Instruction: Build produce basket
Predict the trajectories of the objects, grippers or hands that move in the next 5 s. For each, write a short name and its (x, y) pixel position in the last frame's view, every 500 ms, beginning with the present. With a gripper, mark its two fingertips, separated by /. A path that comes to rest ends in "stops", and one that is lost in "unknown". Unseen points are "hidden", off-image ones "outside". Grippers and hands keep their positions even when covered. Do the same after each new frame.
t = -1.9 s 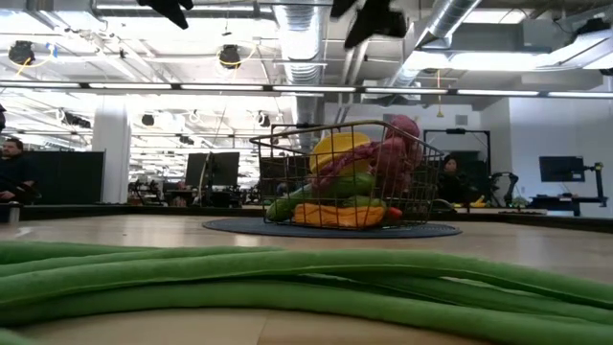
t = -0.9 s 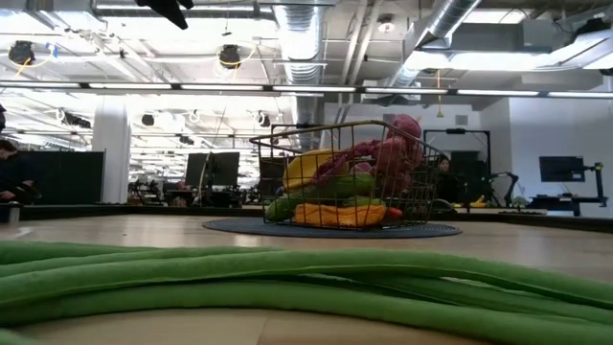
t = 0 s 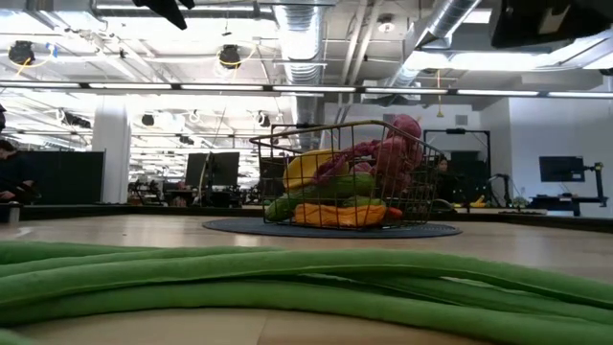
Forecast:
bundle of long green beans: (306, 292) (306, 292) (306, 292) (306, 293) (306, 295) (288, 284) (255, 269) (227, 270) stops
robot's left gripper: (185, 29)/(191, 10) (185, 30)/(192, 12) (184, 30)/(193, 12) (186, 33)/(196, 17) (187, 39)/(197, 24) (186, 39)/(196, 25) (182, 41)/(191, 27) stops
robot's right gripper: outside outside outside outside outside (515, 273)/(514, 273) (432, 248)/(431, 248) (430, 121)/(428, 123) (464, 63)/(455, 77) (450, 118)/(414, 139) (508, 242)/(436, 231)

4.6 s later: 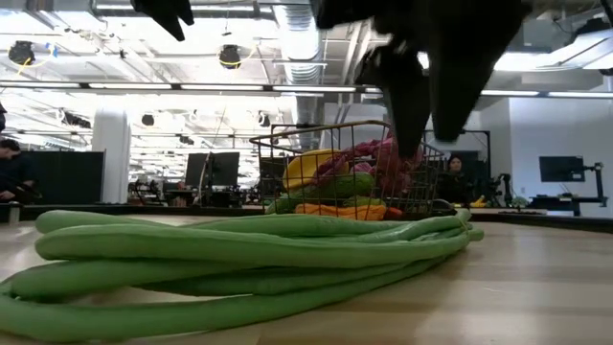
bundle of long green beans: (228, 270) (228, 269) (206, 272) (180, 274) (174, 274) (165, 261) (161, 256) (162, 248) (160, 219) (158, 205) (139, 182)
robot's right gripper: (456, 143)/(412, 158) (503, 259)/(432, 243) (430, 266)/(381, 240) (377, 250)/(351, 224) (381, 254)/(357, 228) (327, 216)/(310, 193) (310, 228)/(295, 216) (296, 251)/(281, 239) (296, 271)/(286, 260) (291, 263)/(290, 262) (238, 152)/(239, 152)

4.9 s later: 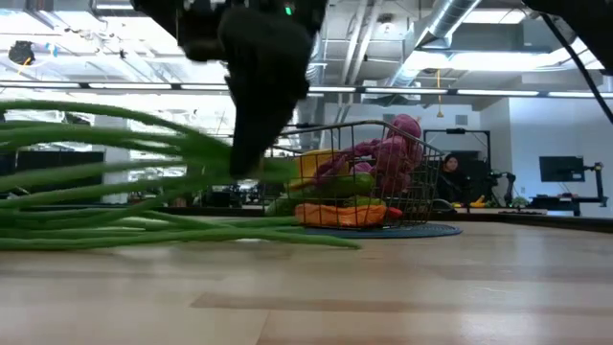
bundle of long green beans: (139, 186) (139, 167) (151, 205) (163, 223) (172, 233) stops
yellow starfruit: (315, 172) (315, 172) (315, 172) (315, 172) (312, 171) (296, 170) (293, 174) (297, 179) stops
wire basket: (347, 176) (347, 176) (347, 176) (347, 176) (344, 177) (330, 178) stops
purple vegetable: (381, 157) (381, 157) (381, 157) (381, 157) (378, 155) (363, 146) (360, 149) (365, 159) stops
orange vegetable: (340, 215) (340, 215) (340, 215) (340, 215) (342, 214) (351, 213) (359, 213) (366, 214) stops
robot's right gripper: (237, 177)/(238, 177) (242, 114)/(243, 115) (245, 134)/(253, 140) (222, 143)/(234, 149) (219, 127)/(228, 153) (222, 190)/(231, 204) (216, 117)/(226, 142) (258, 100)/(265, 129) (285, 95)/(291, 123) (278, 98)/(283, 109) (279, 194)/(284, 181)

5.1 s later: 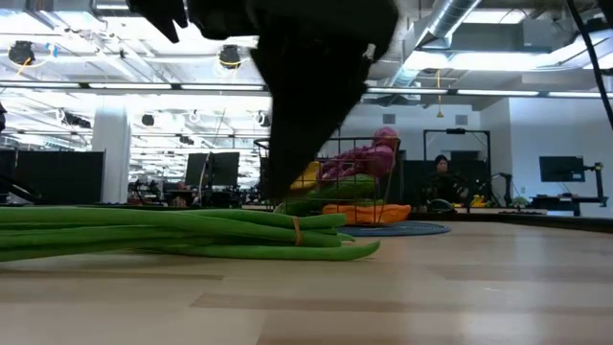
bundle of long green beans: (172, 233) (172, 233) (172, 233) (171, 233) (160, 230) (150, 228) (148, 229) (148, 229) (148, 229) (148, 229) (154, 231)
robot's right gripper: (273, 200)/(279, 185) (251, 209)/(264, 193) (227, 201)/(247, 189) (255, 246)/(269, 224) (239, 237)/(255, 219) (235, 226)/(246, 211) (205, 193)/(213, 187) (202, 188)/(210, 192) (200, 187)/(209, 193) (210, 205)/(219, 209) (221, 231)/(227, 230)

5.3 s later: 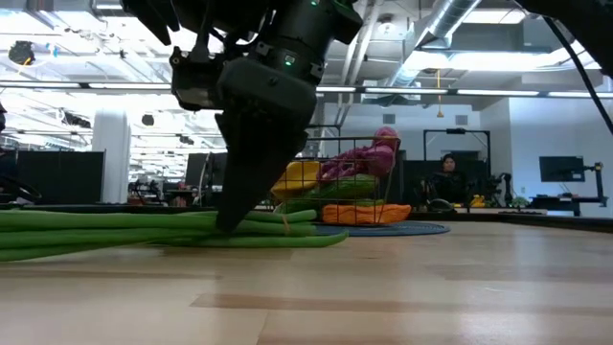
bundle of long green beans: (158, 232) (158, 228) (155, 210) (159, 160) (233, 119) (300, 109) (330, 104) (322, 112) (310, 135) (317, 153) (320, 158)
robot's left gripper: (169, 45)/(176, 33) (169, 46)/(175, 33) (169, 46)/(175, 33) (168, 46)/(175, 33) (168, 46)/(176, 33) (169, 46)/(176, 33) (199, 36)/(211, 21) (232, 67)/(245, 52) (227, 52)/(238, 35) (219, 53)/(228, 40) (208, 61)/(218, 49)
robot's right gripper: (216, 229)/(225, 228) (219, 232)/(226, 230) (231, 223)/(232, 223) (238, 84)/(238, 85) outside outside outside outside (333, 64)/(333, 64) (327, 128)/(327, 128) (309, 163)/(309, 163)

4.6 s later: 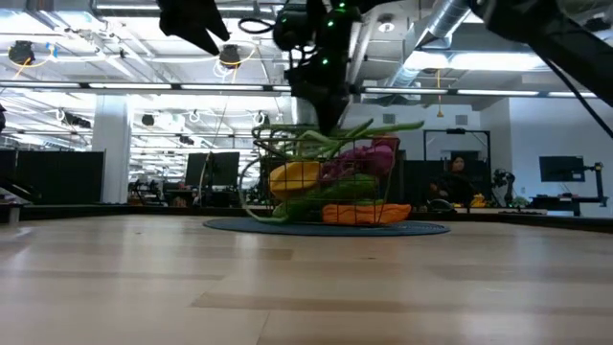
bundle of long green beans: (319, 156) (321, 158) (323, 160) (323, 161) (322, 161) (322, 161) (322, 161) (323, 161) (318, 157) (310, 145) (311, 134)
robot's left gripper: (218, 54)/(227, 41) (207, 61)/(218, 50) (206, 62)/(218, 49) (196, 66)/(209, 59) (210, 109)/(228, 101) (206, 144)/(218, 146) (222, 162)/(232, 167) (243, 172)/(252, 177) (251, 154)/(251, 154) (274, 107)/(274, 107) (291, 53)/(291, 53)
robot's right gripper: (324, 137)/(324, 137) (310, 162)/(310, 162) (318, 153)/(322, 151) (323, 118)/(328, 116) (331, 44)/(339, 49) outside outside outside outside stops

